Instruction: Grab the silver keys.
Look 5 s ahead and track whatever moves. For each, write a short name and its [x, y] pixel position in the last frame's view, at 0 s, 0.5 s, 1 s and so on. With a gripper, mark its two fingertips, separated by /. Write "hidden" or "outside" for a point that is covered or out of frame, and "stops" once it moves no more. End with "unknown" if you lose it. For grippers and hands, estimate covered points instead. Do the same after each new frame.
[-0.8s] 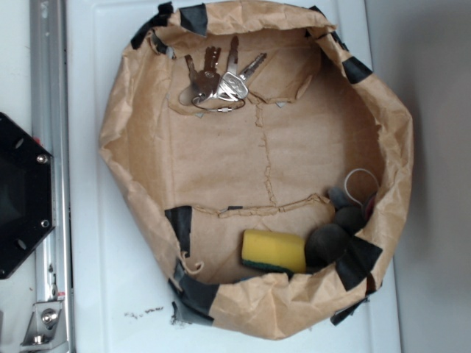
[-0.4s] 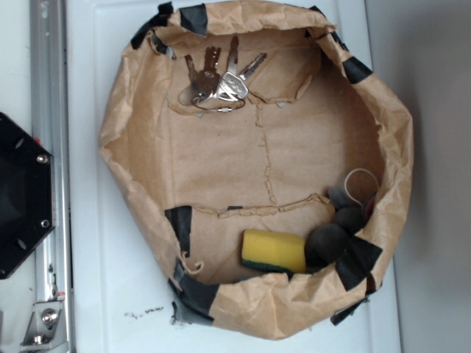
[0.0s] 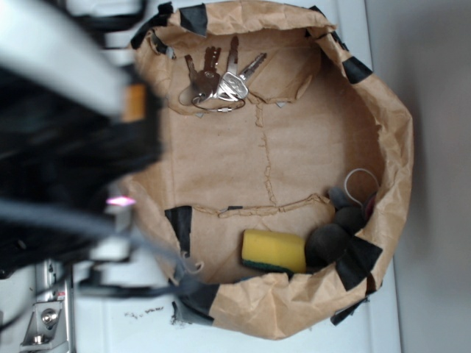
robot's right gripper: [134, 108]/[128, 217] [214, 94]/[211, 182] [215, 100]/[211, 188] [215, 100]/[211, 188] [221, 94]/[218, 173] [224, 85]/[220, 160] [219, 85]/[218, 155] [224, 83]/[224, 149] [217, 82]/[215, 145] [207, 99]/[208, 133] [196, 111]/[197, 128]

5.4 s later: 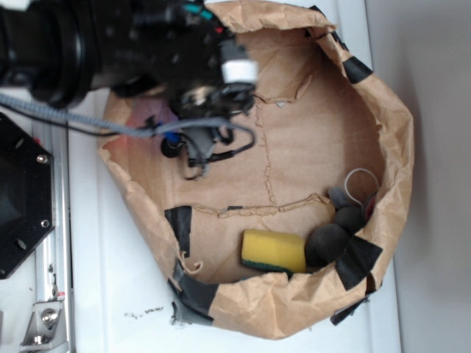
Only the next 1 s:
robot's right gripper: [199, 107]/[200, 124] [252, 145]/[256, 167] [267, 155]/[271, 176]

